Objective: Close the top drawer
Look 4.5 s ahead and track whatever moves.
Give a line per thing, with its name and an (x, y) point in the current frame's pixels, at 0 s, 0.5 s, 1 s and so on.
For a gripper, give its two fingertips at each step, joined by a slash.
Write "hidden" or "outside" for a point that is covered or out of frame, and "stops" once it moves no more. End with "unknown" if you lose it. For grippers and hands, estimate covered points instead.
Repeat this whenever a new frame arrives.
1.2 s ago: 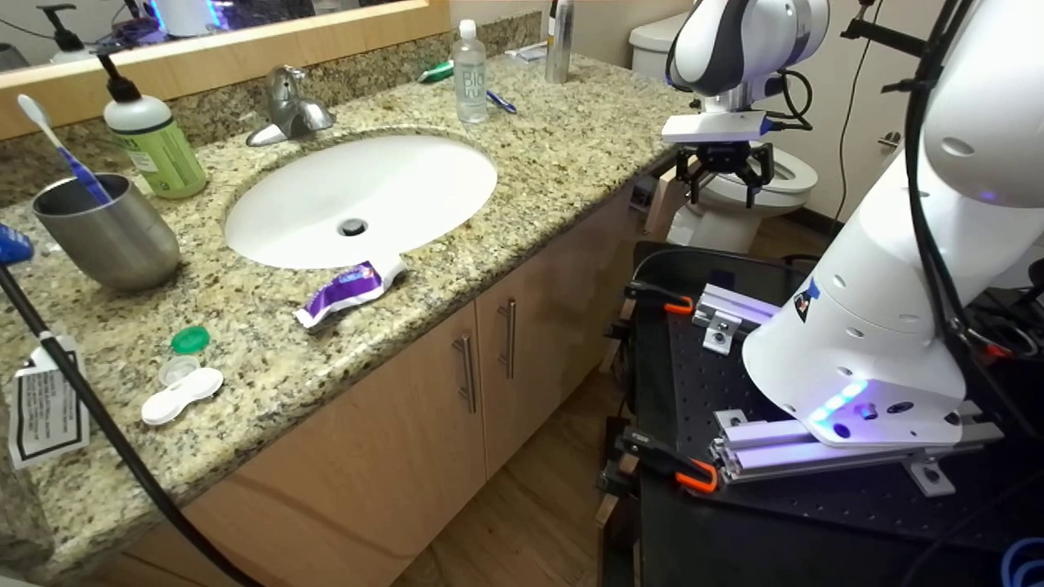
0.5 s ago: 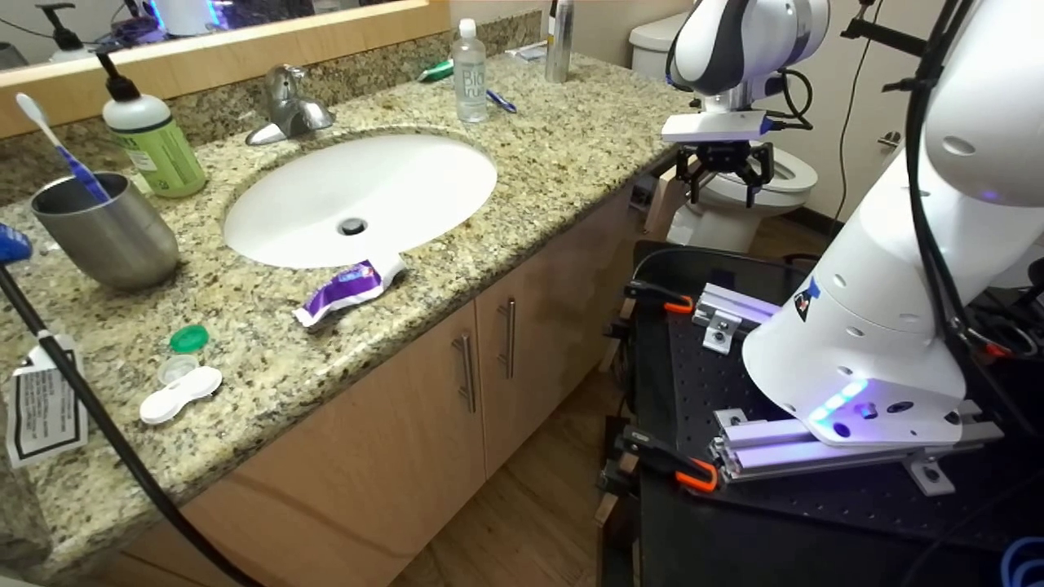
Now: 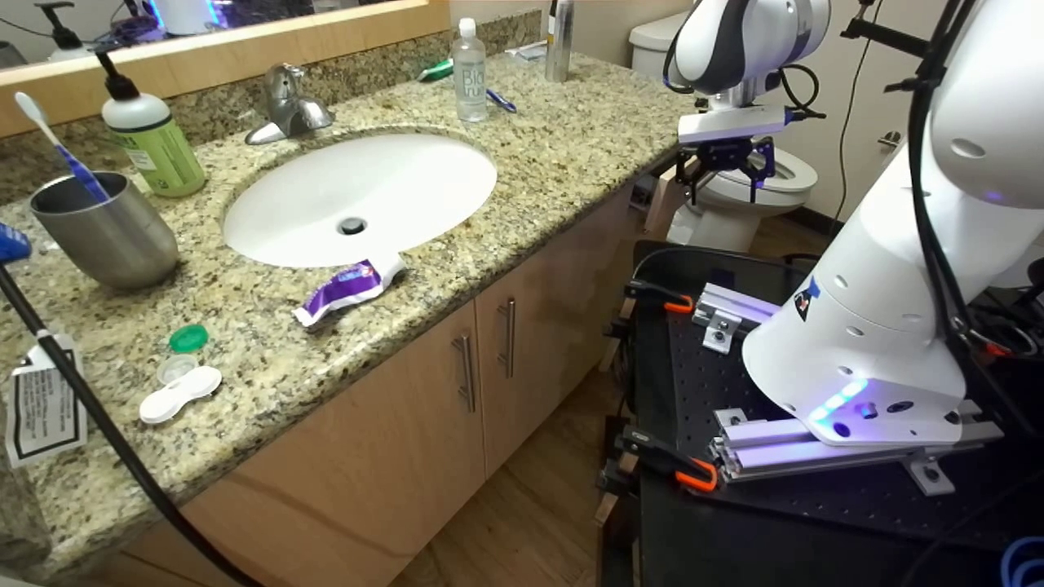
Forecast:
gripper: (749, 200)/(696, 203) (743, 195)/(691, 203) (738, 184)/(689, 192) (715, 207)/(667, 202) (710, 215)/(663, 204) (735, 208)/(689, 194) (724, 175)/(687, 149) (726, 225)/(690, 201) (720, 225)/(685, 200) (711, 217)/(678, 189)

